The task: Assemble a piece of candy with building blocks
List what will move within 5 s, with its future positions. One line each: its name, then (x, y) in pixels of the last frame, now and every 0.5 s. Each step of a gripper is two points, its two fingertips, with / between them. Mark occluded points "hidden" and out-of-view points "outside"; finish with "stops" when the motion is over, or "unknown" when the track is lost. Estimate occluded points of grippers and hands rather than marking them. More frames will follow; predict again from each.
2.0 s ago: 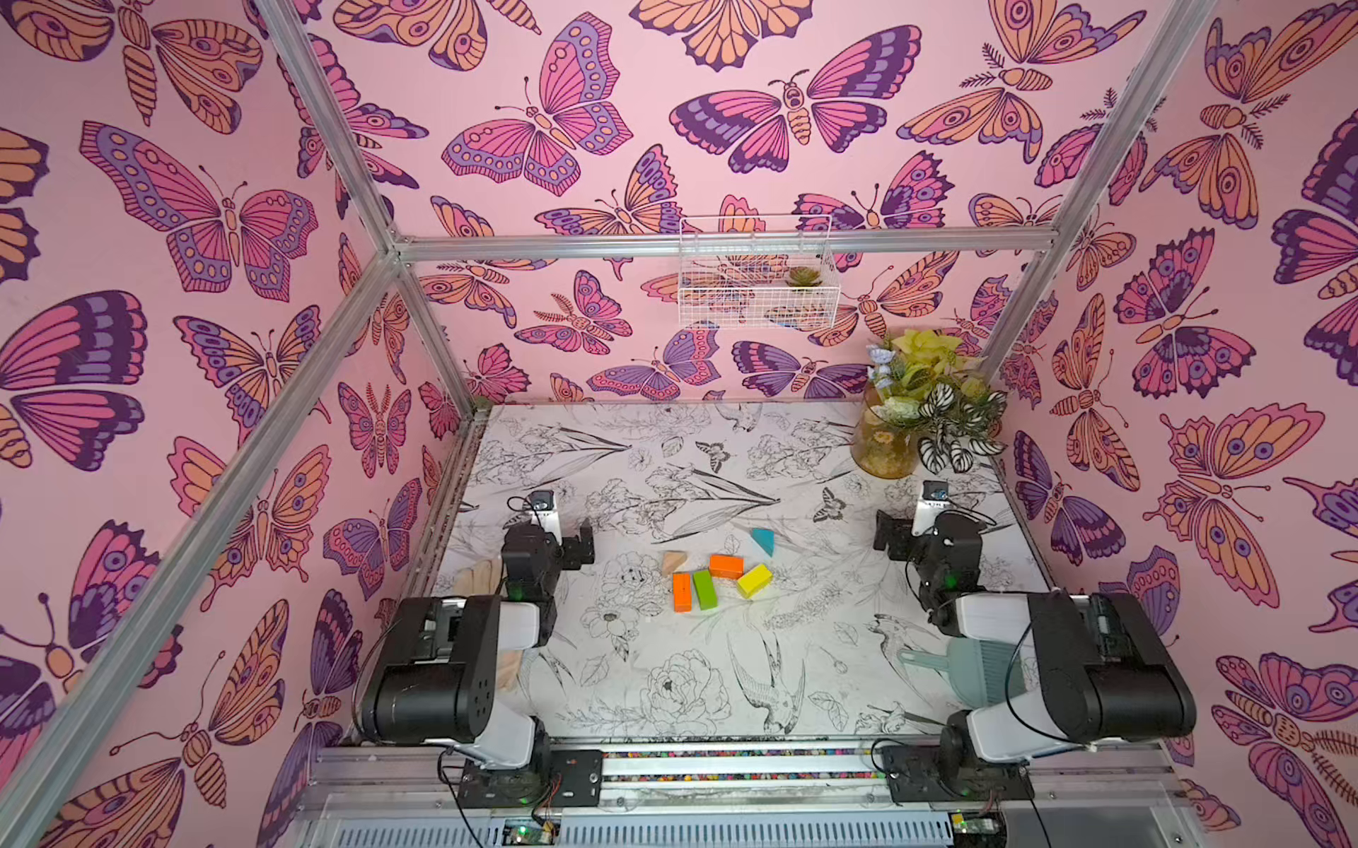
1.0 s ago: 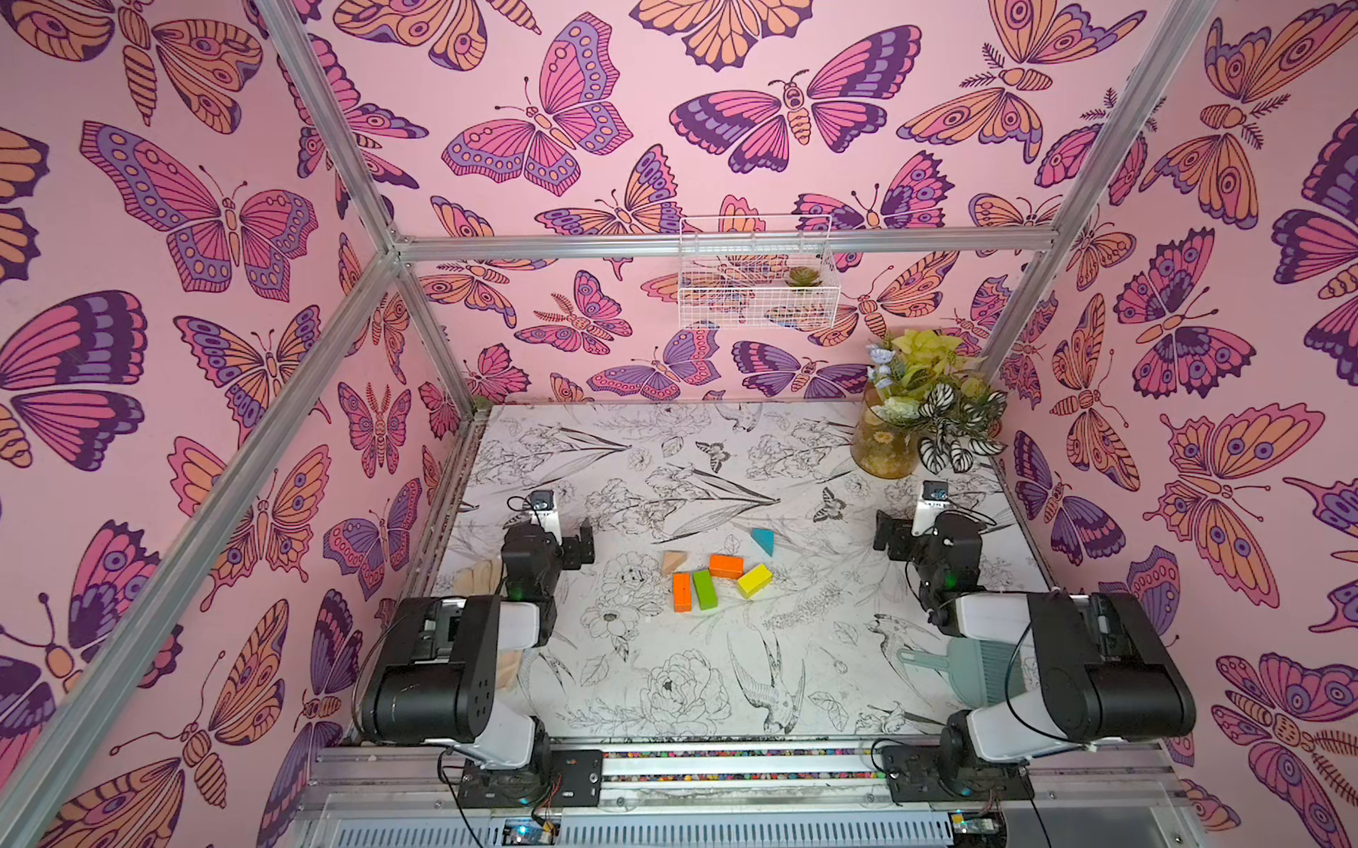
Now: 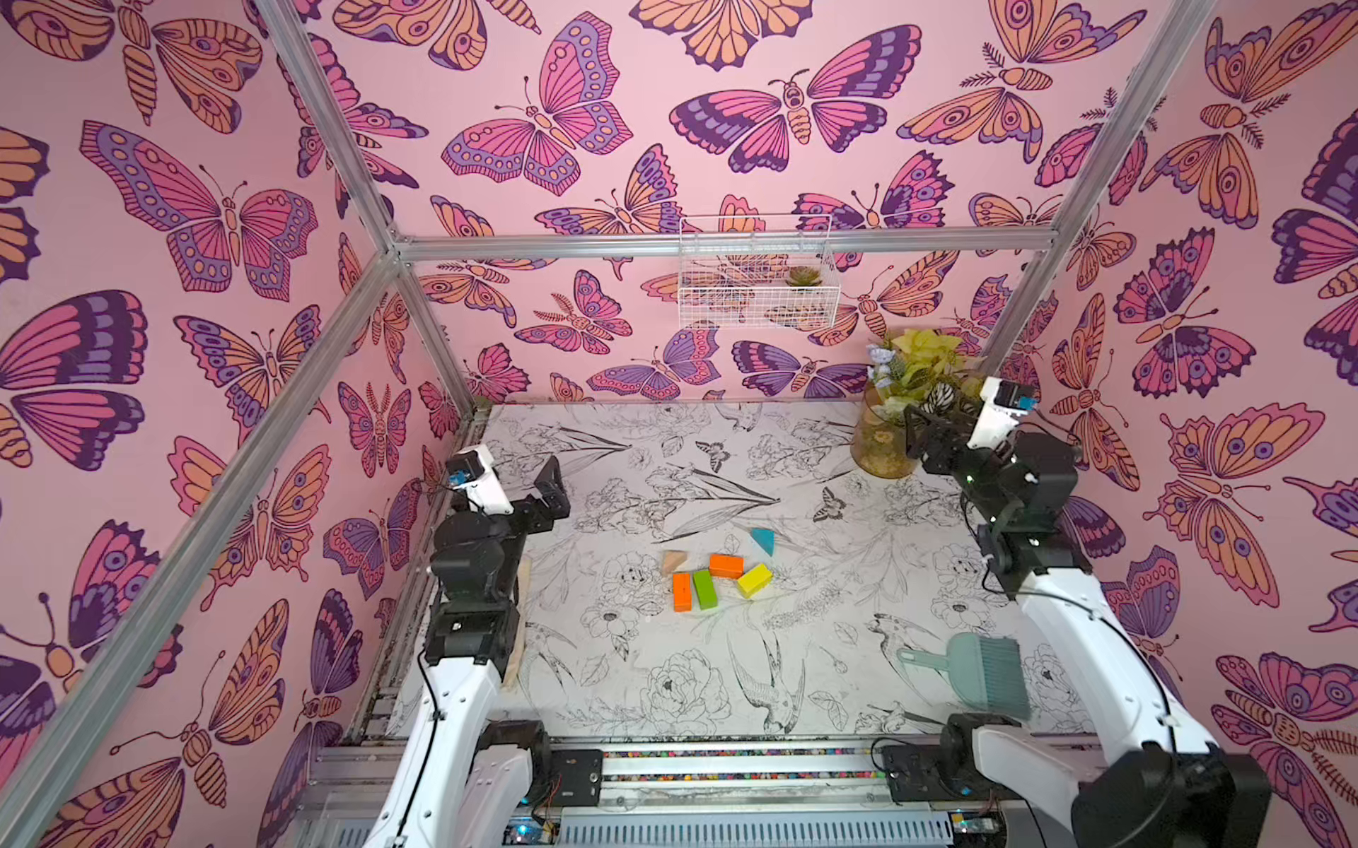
robot's left gripper: (497, 471)/(555, 460) (579, 514)/(631, 511) (580, 517)/(632, 513) (581, 519)/(633, 515) stops
robot's right gripper: (905, 409)/(948, 415) (755, 538)/(795, 522) (744, 580)/(782, 560) (734, 589)/(767, 568) (741, 587)/(765, 571) (767, 493)/(800, 487) (728, 495)/(757, 492) (723, 500)/(752, 498) (726, 509)/(754, 509) (723, 509)/(757, 507) (708, 509)/(750, 504)

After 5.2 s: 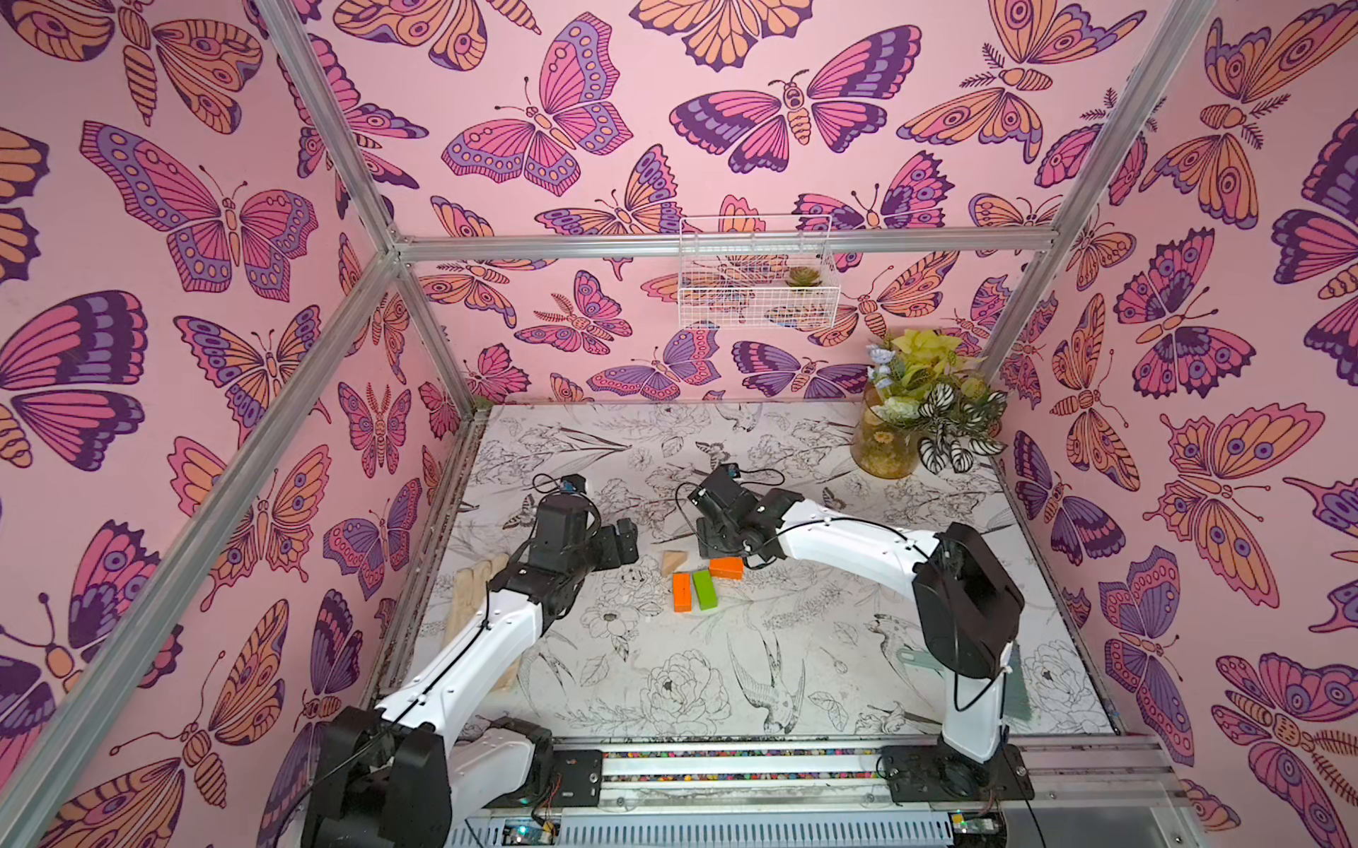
orange rectangular block: (726, 566) (726, 569) (727, 570) (729, 569) (730, 568) hidden (736, 541) (748, 537) (755, 533) (751, 530) hidden
robot's right gripper: (706, 539)/(747, 534) (702, 556)/(741, 558) (711, 559)/(750, 561) (710, 559)/(749, 564) (713, 569)/(745, 573) (699, 530)/(730, 532) (707, 538)/(737, 539) (733, 540)/(763, 542) (734, 535)/(763, 535) stops

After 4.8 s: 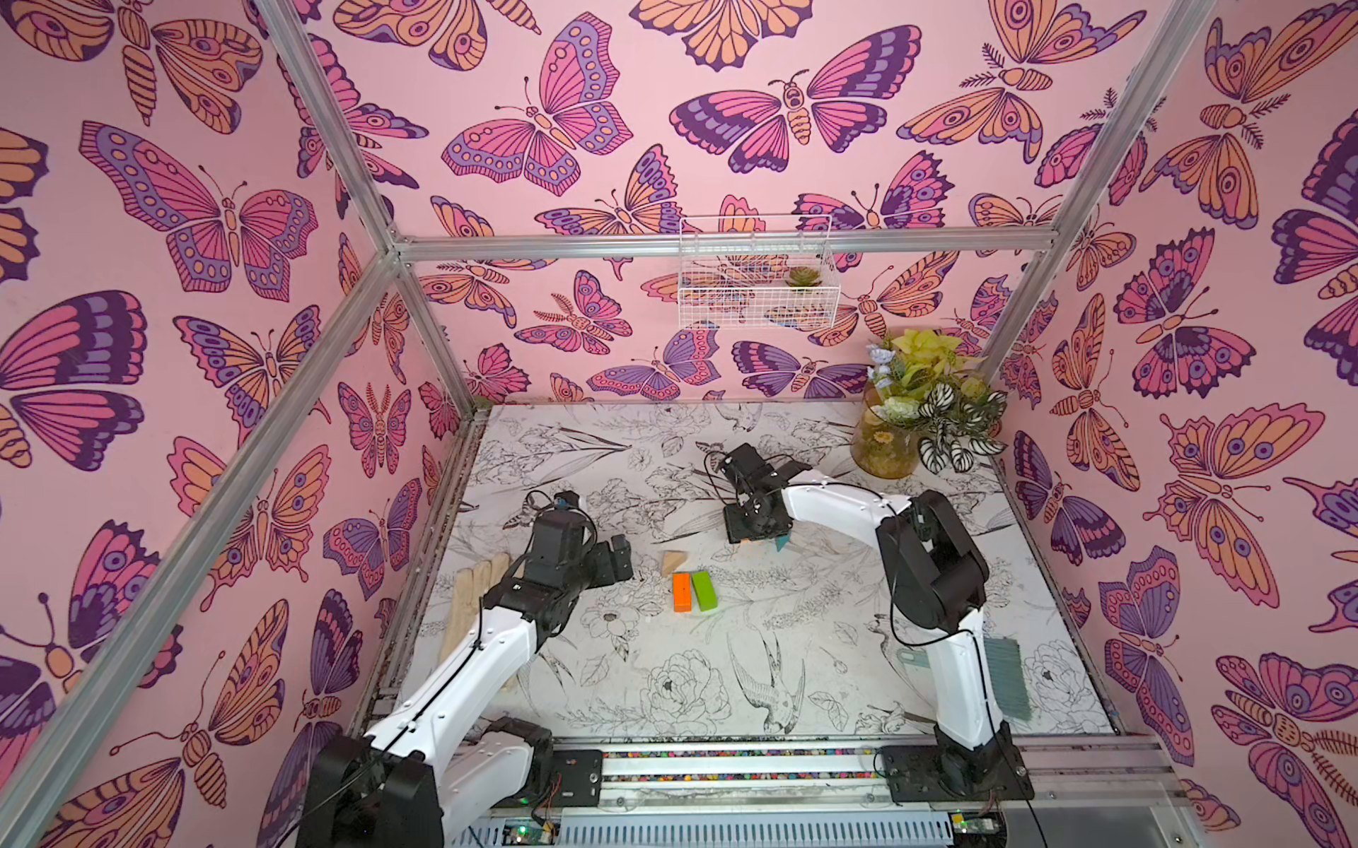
orange rectangular block: (681, 591) (681, 591) (681, 591) (681, 591) (681, 591) (681, 591) (681, 591) (681, 591) (685, 594) (694, 589) (696, 479)
robot's right gripper: (732, 534)/(761, 530) (731, 530)/(760, 526) (729, 530)/(758, 527) (728, 528)/(757, 527) (726, 529)/(760, 527) (715, 513)/(753, 506) (689, 573)/(724, 558) (674, 594)/(716, 574) (674, 598)/(714, 581) (687, 595)/(715, 581) (692, 493)/(717, 473)

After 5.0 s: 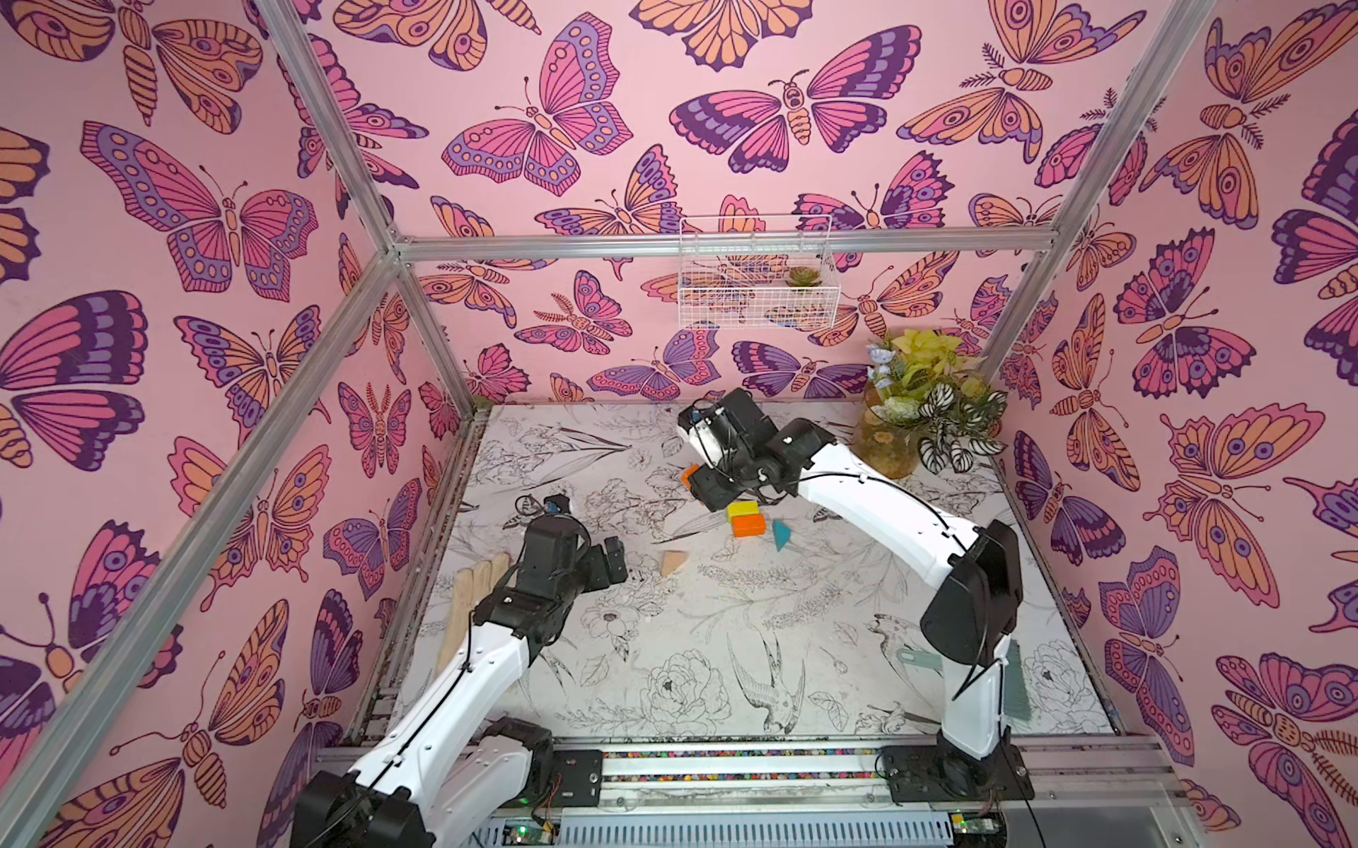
orange rectangular block: (696, 479) (692, 514) (692, 513) (694, 524) stops
robot's left gripper: (569, 557)/(621, 546) (560, 539)/(615, 529) (563, 533)/(617, 524) (565, 534)/(619, 525) (568, 529)/(621, 520) (568, 528)/(622, 519) (569, 499)/(618, 490) (630, 518)/(647, 512) (653, 515)/(656, 514) (646, 520)/(666, 511) (645, 521)/(668, 511)
robot's right gripper: (692, 493)/(717, 473) (694, 531)/(698, 500) (688, 523)/(692, 494) (695, 533)/(697, 506) (696, 539)/(697, 513) (693, 538)/(695, 507) (702, 465)/(718, 430) (785, 453)/(786, 452) (768, 497)/(769, 496) (779, 523)/(796, 518) (774, 543)/(793, 537)

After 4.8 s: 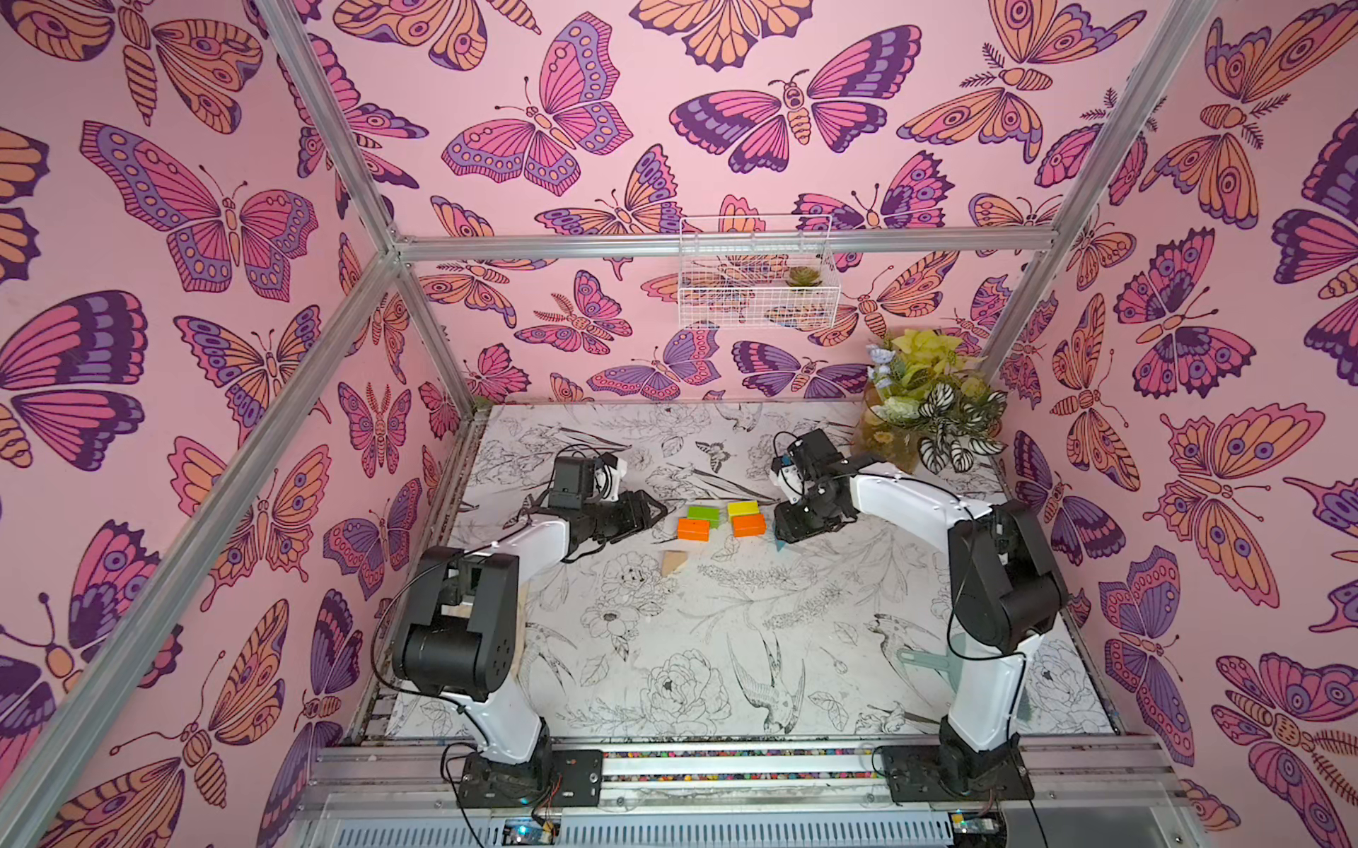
robot's left gripper: (646, 521)/(668, 511) (645, 521)/(668, 511) (645, 523)/(667, 513) (644, 526)/(667, 516) (640, 523)/(664, 513) (638, 526)/(661, 516) (636, 527)/(660, 517) (636, 530)/(660, 520) (636, 530)/(660, 520) (634, 532)/(658, 522) (598, 520)/(626, 510)
robot's right gripper: (776, 537)/(794, 531) (775, 543)/(794, 536) (772, 538)/(791, 531) (774, 542)/(788, 536) (778, 520)/(792, 514) (763, 530)/(781, 517) (769, 532)/(786, 517) (769, 538)/(783, 526) (769, 535)/(781, 525) (778, 529)/(788, 520) (684, 476)/(698, 468)

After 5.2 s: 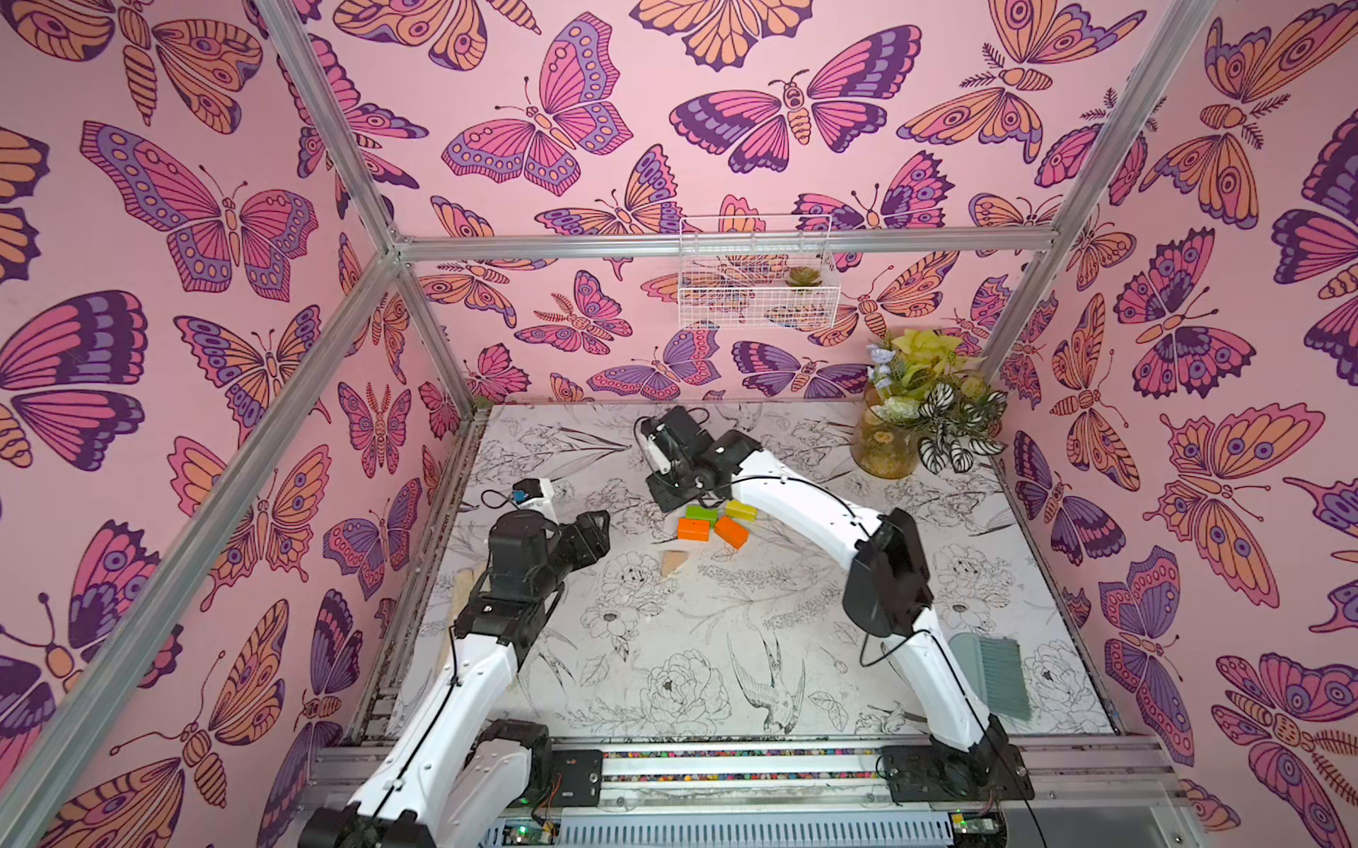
robot's right gripper: (654, 495)/(668, 488) (638, 531)/(651, 525) (642, 535)/(656, 529) (640, 535)/(664, 521) (644, 559)/(649, 556) (647, 578)/(650, 575) (675, 579)/(677, 577) (654, 546)/(676, 533) (663, 566)/(686, 554) stops

